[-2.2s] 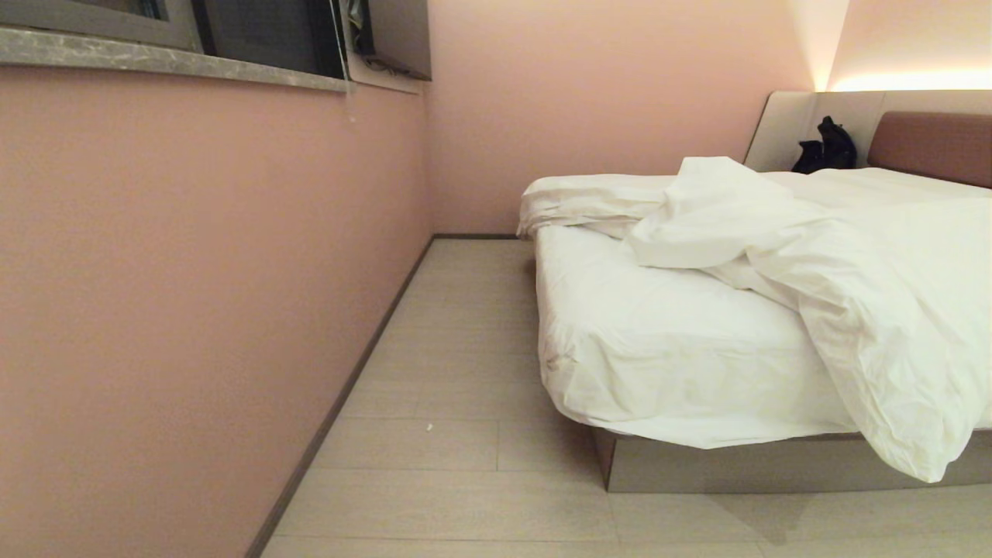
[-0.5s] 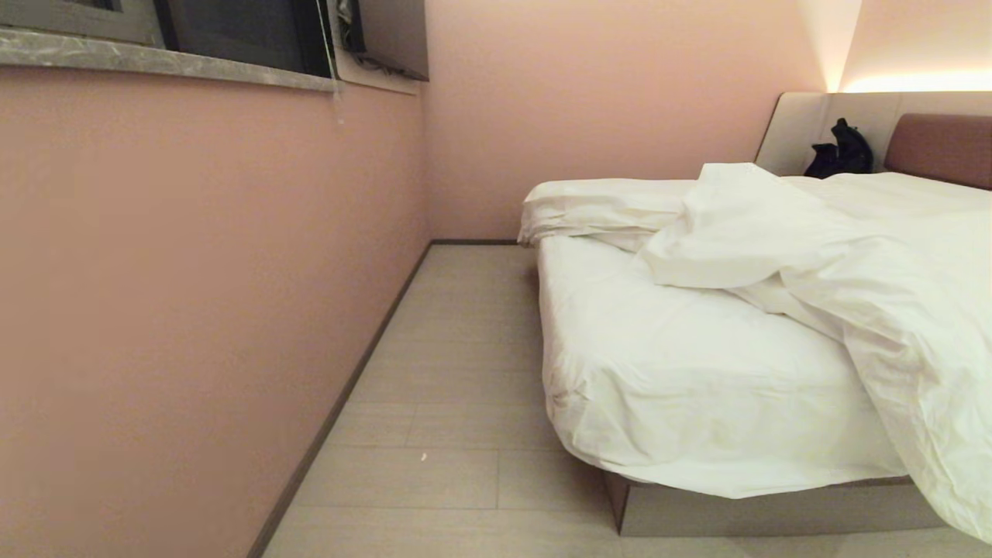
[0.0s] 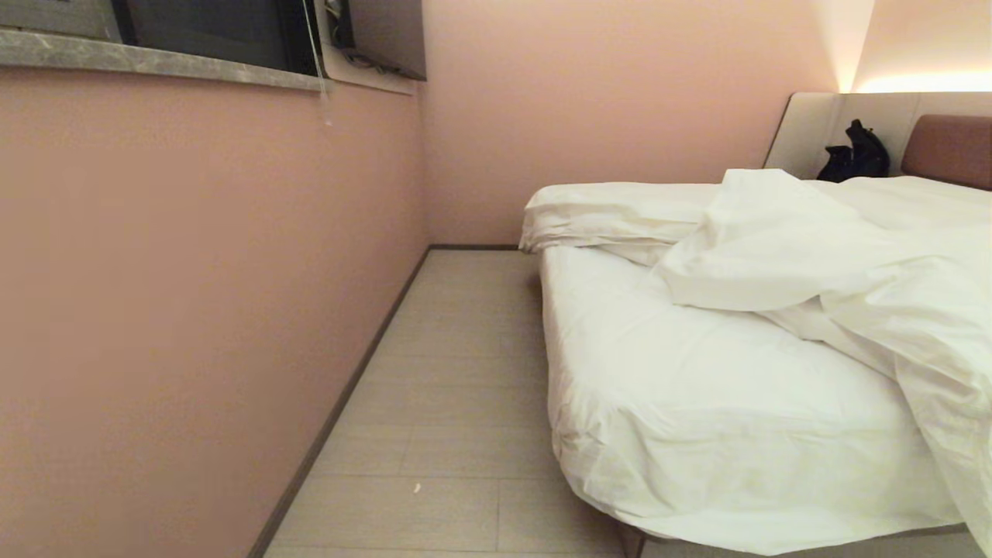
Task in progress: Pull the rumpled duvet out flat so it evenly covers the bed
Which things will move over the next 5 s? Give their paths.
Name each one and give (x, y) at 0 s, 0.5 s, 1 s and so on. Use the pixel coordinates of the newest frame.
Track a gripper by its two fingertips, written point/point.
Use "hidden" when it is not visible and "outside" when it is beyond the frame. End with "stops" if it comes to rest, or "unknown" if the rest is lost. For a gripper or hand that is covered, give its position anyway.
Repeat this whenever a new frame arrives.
white duvet: (834, 291) (839, 294) (838, 296) (828, 304) (813, 316) (793, 329) (767, 339) (740, 348) (722, 353) (706, 357) (697, 357)

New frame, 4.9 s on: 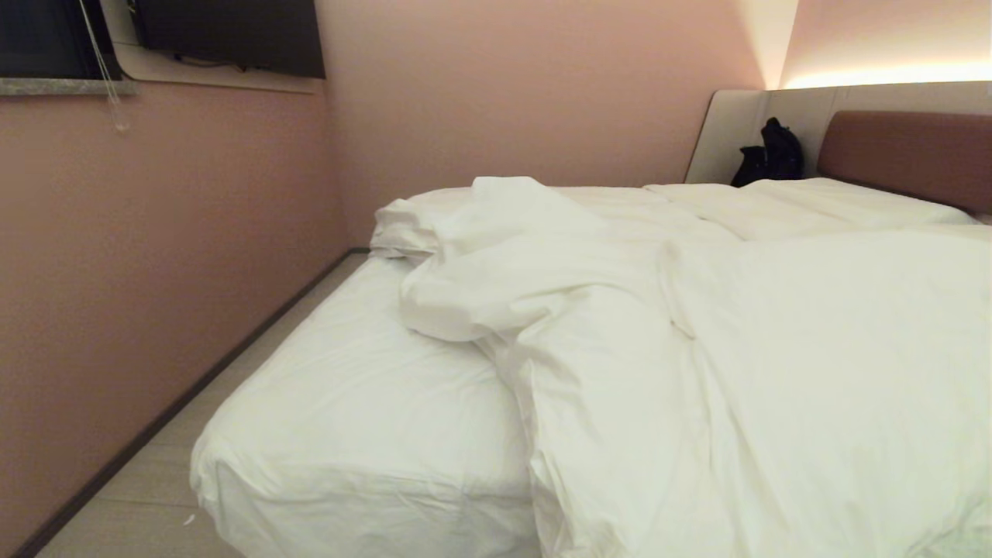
white duvet: (702, 357) (666, 359) stops
robot's left gripper: outside outside outside outside outside (190, 253)/(193, 252) (329, 254)/(331, 254) (360, 283)/(362, 283) (353, 290)/(354, 291) (339, 284)/(361, 298) (336, 293)/(358, 322)

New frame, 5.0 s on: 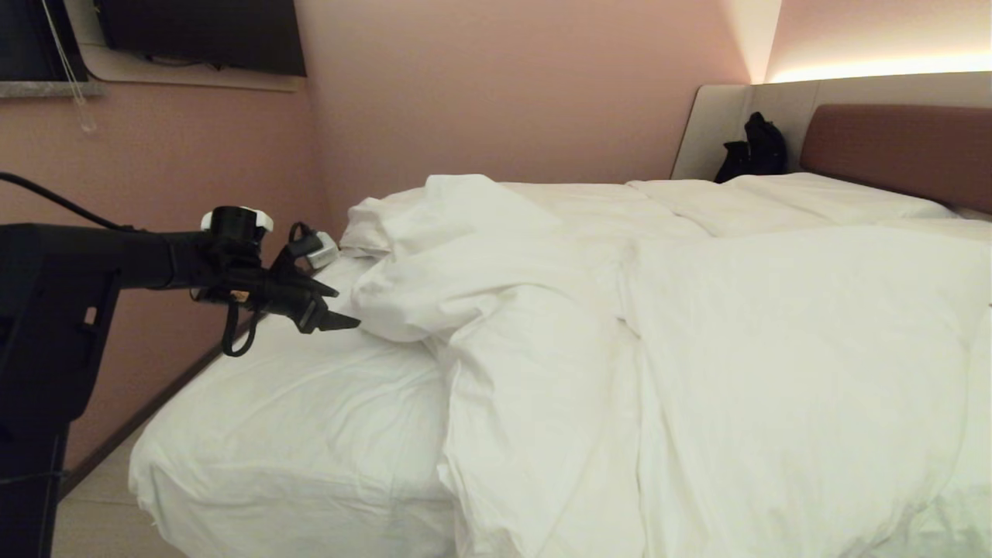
white duvet: (663, 360) (663, 360) (663, 360) (663, 360) (663, 360) (663, 360) (661, 359) (649, 358) (615, 361) (556, 368) (514, 376)
robot's left gripper: (336, 293)/(358, 322) (355, 291)/(379, 326) (379, 295)/(403, 332) (386, 304)/(411, 342) (387, 301)/(410, 333) (397, 311)/(398, 312) (382, 302)/(383, 304) (318, 273)/(320, 274) (233, 251)/(235, 252) outside outside

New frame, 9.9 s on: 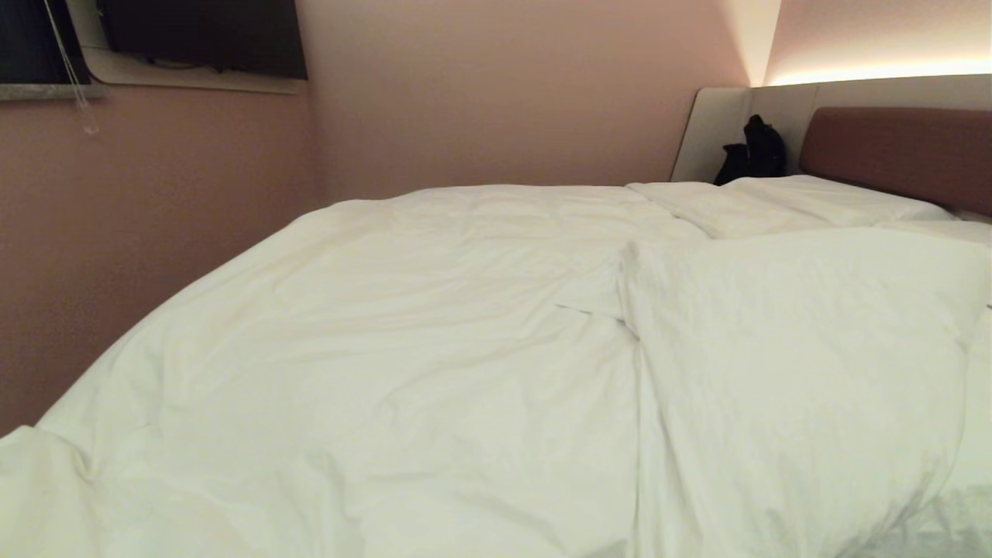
robot's left gripper: outside outside outside outside outside outside (65, 386)/(66, 385) (89, 414)/(90, 412) (81, 428)/(83, 427) stops

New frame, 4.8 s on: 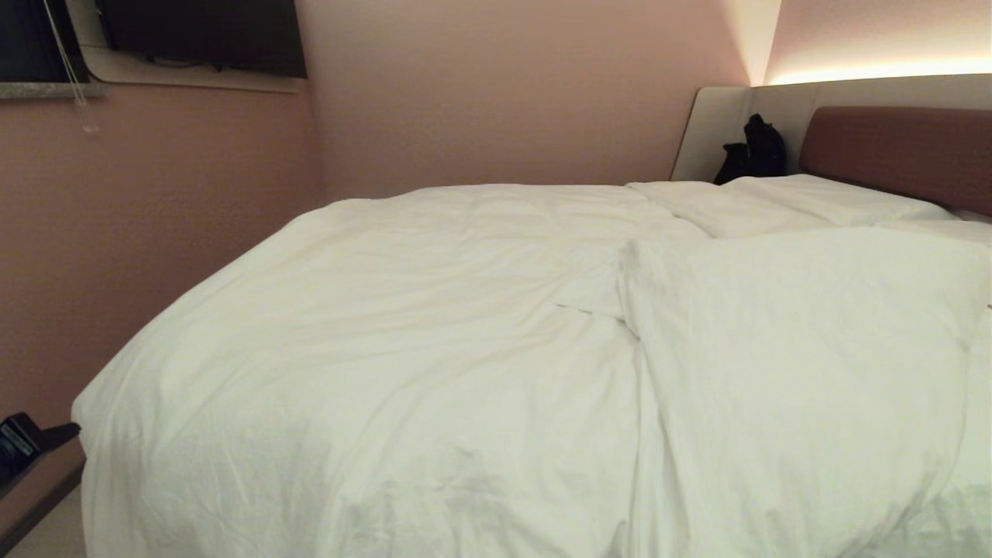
robot's left gripper: (83, 431)/(85, 430) (87, 397)/(88, 396) (116, 387)/(118, 385) (125, 381)/(126, 379) (121, 378)/(122, 376) (117, 387)/(118, 386) (121, 386)/(122, 386) (110, 391)/(135, 375) (133, 388)/(165, 372) (171, 386)/(204, 374) (185, 391)/(219, 379)

